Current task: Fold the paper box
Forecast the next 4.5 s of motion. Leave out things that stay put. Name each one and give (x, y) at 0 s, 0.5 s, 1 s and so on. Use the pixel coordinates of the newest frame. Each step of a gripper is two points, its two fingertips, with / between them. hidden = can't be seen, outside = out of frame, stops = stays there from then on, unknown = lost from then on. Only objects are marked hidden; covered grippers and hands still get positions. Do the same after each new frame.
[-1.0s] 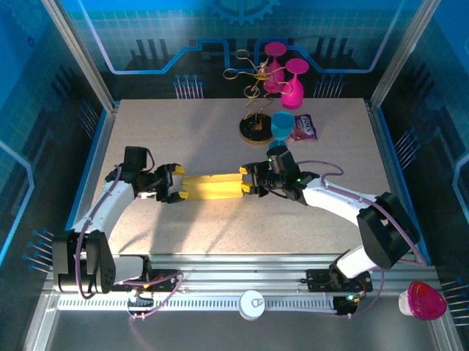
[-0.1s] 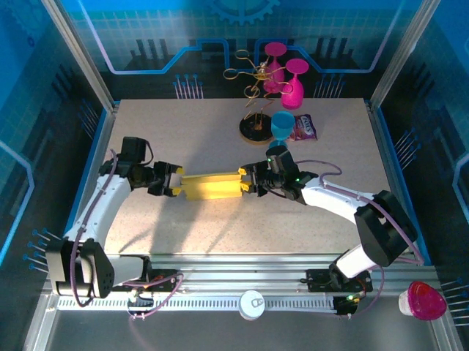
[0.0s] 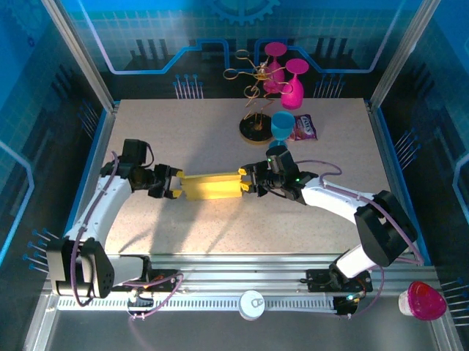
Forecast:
yellow paper box: (213, 186) (213, 186) (213, 186) (213, 186) (215, 186) (231, 190) stops
robot's left gripper: (181, 191)/(183, 178) (183, 187)/(184, 183) (183, 186)/(184, 182) (183, 185)/(184, 182) (184, 185)/(185, 182) (198, 224)/(202, 215) (171, 192)/(184, 169) (135, 201)/(160, 191) (148, 175)/(171, 169) (146, 167)/(169, 162)
robot's right gripper: (240, 173)/(242, 182) (240, 174)/(242, 181) (244, 172)/(247, 183) (241, 172)/(244, 181) (243, 177)/(244, 180) (264, 196)/(268, 200) (292, 170)/(316, 183) (314, 198)/(341, 196) (309, 173)/(335, 171) (307, 162)/(332, 161)

